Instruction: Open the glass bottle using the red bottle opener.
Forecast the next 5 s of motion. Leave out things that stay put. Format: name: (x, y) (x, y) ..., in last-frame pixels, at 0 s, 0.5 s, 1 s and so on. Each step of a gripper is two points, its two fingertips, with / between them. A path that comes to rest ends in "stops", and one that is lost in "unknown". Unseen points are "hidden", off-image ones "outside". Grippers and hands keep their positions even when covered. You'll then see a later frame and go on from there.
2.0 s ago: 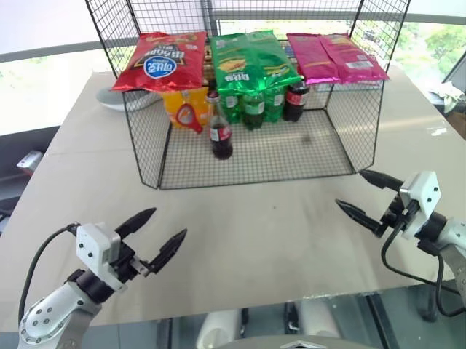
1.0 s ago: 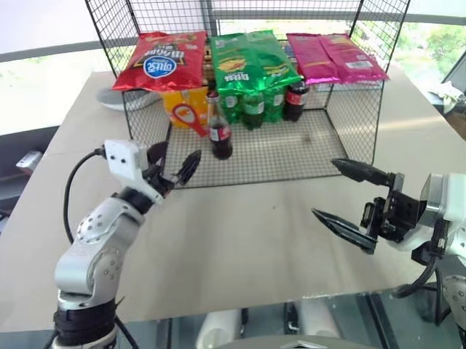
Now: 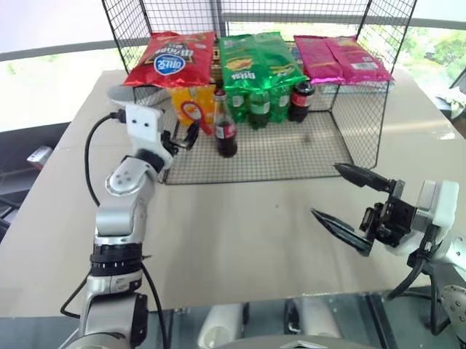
red bottle opener: (195, 116) (193, 116) (192, 116) (193, 115) (195, 114) (194, 128) (200, 148) (235, 171) (244, 184) (243, 193) (256, 180)
metal bottle cap: (219, 92) (217, 92) (217, 92) (217, 92) (217, 92) (214, 93) (209, 94) stops
left gripper: (163, 111)/(198, 120) (173, 116)/(209, 124) (175, 114)/(201, 121) (181, 114)/(198, 119) (186, 114)/(194, 118) (186, 129)/(192, 132) (189, 150)/(195, 153) (222, 173)/(229, 175) (230, 184)/(236, 187) (234, 193)/(240, 197) (217, 172)/(224, 188)
right gripper: (333, 165)/(310, 209) (333, 169)/(310, 214) (333, 167)/(310, 211) (331, 166)/(308, 211) (329, 166)/(306, 210) (314, 170)/(294, 211) (287, 177)/(275, 209) (258, 179)/(255, 201) (256, 188)/(250, 218) (249, 204)/(245, 216) (259, 193)/(256, 202)

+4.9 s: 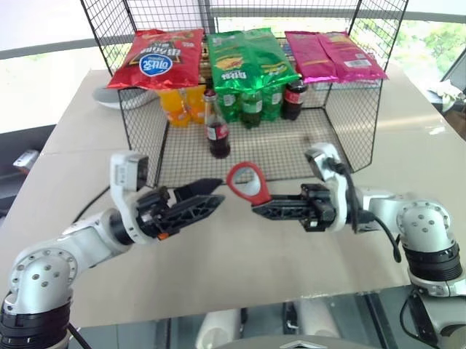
red bottle opener: (250, 188) (279, 152) (290, 152) (299, 153) (299, 162) (299, 166) (279, 166) (260, 166) (251, 170) (248, 173) (246, 172)
glass cola bottle: (216, 128) (216, 128) (215, 128) (215, 138) (229, 186) (235, 198) stops
metal bottle cap: (209, 94) (209, 94) (207, 93) (206, 102) (221, 150) (230, 170) (233, 171) stops
left gripper: (223, 181)/(224, 198) (191, 134)/(221, 147) (198, 129)/(224, 137) (204, 133)/(229, 141) (224, 179)/(244, 197) (229, 170)/(249, 198) (233, 174)/(252, 200) (237, 179)/(254, 201) stops
right gripper: (254, 199)/(251, 209) (279, 169)/(275, 175) (287, 167)/(283, 173) (295, 169)/(291, 174) (297, 177)/(292, 182) (297, 180)/(292, 185) (282, 173)/(277, 179) (267, 166)/(263, 173) (260, 166)/(260, 178) stops

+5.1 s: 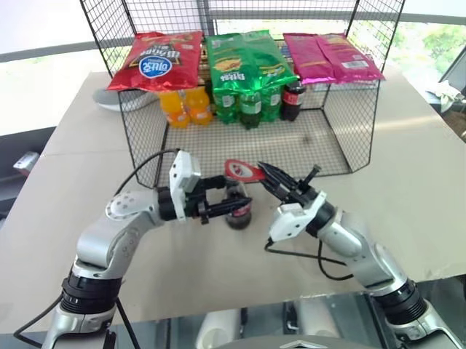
red bottle opener: (245, 172) (242, 170) (241, 169) (245, 167) (255, 172) (279, 186) (293, 202) (292, 204) (292, 207) stops
metal bottle cap: (235, 169) (232, 167) (231, 167) (234, 168) (237, 184) (241, 223) (244, 246) (244, 246) (244, 246) (245, 246) (247, 245)
left gripper: (234, 180)/(253, 200) (233, 179)/(251, 197) (232, 178)/(250, 196) (235, 179)/(252, 199) (237, 180)/(254, 200) (237, 180)/(255, 201) (237, 181)/(255, 203) (234, 183)/(251, 210) (231, 185)/(247, 217) (212, 193)/(230, 223) (163, 211)/(189, 230)
right gripper: (258, 162)/(258, 177) (255, 163)/(254, 177) (253, 161)/(253, 176) (256, 154)/(261, 168) (264, 161)/(270, 173) (287, 186)/(284, 194) (301, 204)/(293, 212) (308, 193)/(294, 208) (315, 182)/(296, 205) (324, 182)/(303, 209) (341, 196)/(326, 228)

